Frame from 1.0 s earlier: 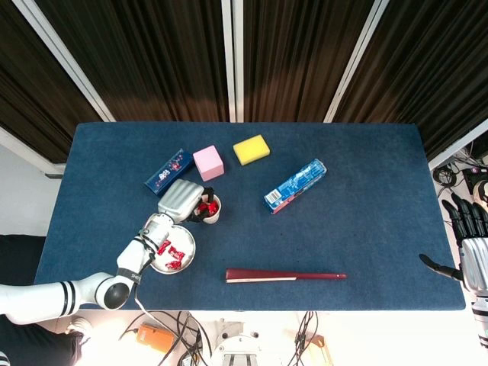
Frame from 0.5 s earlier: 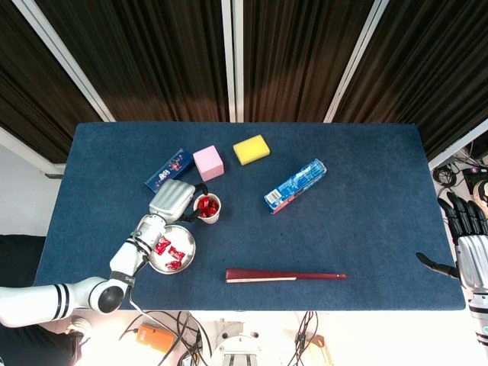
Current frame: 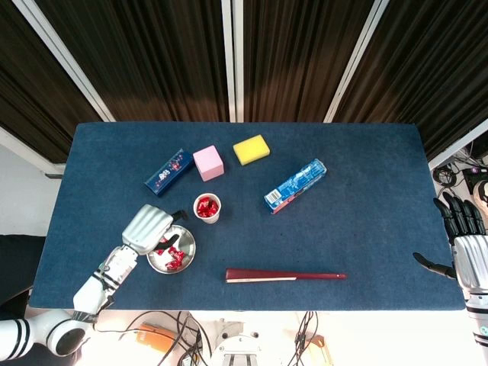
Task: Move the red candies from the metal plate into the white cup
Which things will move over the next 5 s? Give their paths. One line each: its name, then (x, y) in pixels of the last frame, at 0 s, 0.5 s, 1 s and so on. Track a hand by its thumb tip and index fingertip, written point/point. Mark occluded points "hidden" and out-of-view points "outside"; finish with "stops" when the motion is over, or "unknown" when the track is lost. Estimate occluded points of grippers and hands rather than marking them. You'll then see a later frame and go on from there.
red wrapped candy: (176, 253) (176, 254) (176, 254) (175, 255) (184, 239) (202, 212) (206, 205) stops
left robot hand: (178, 236)/(186, 219) (174, 260)/(182, 245) (172, 259)/(180, 246) (172, 259)/(176, 249) (181, 244)/(182, 236) (197, 218)/(200, 210) (200, 211)/(204, 199) (185, 218)/(190, 204) (163, 252)/(168, 234) (170, 272)/(175, 253) (171, 269)/(176, 251)

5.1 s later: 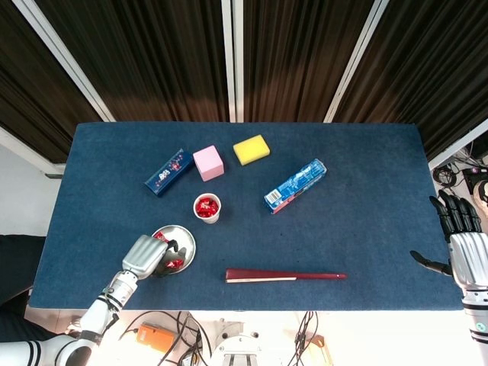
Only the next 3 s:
red wrapped candy: (175, 264) (175, 262) (175, 254) (193, 221) (205, 207) stops
left robot hand: (171, 269)/(176, 251) (173, 266)/(174, 257) (168, 260)/(173, 251) (191, 227)/(192, 217) (202, 212)/(205, 201) (183, 209)/(185, 194) (147, 205)/(149, 182)
right robot hand: (410, 252)/(430, 197) (411, 252)/(430, 197) (411, 252)/(430, 197) (412, 253)/(432, 198) (413, 254)/(434, 198) (415, 253)/(436, 198) (418, 254)/(440, 198)

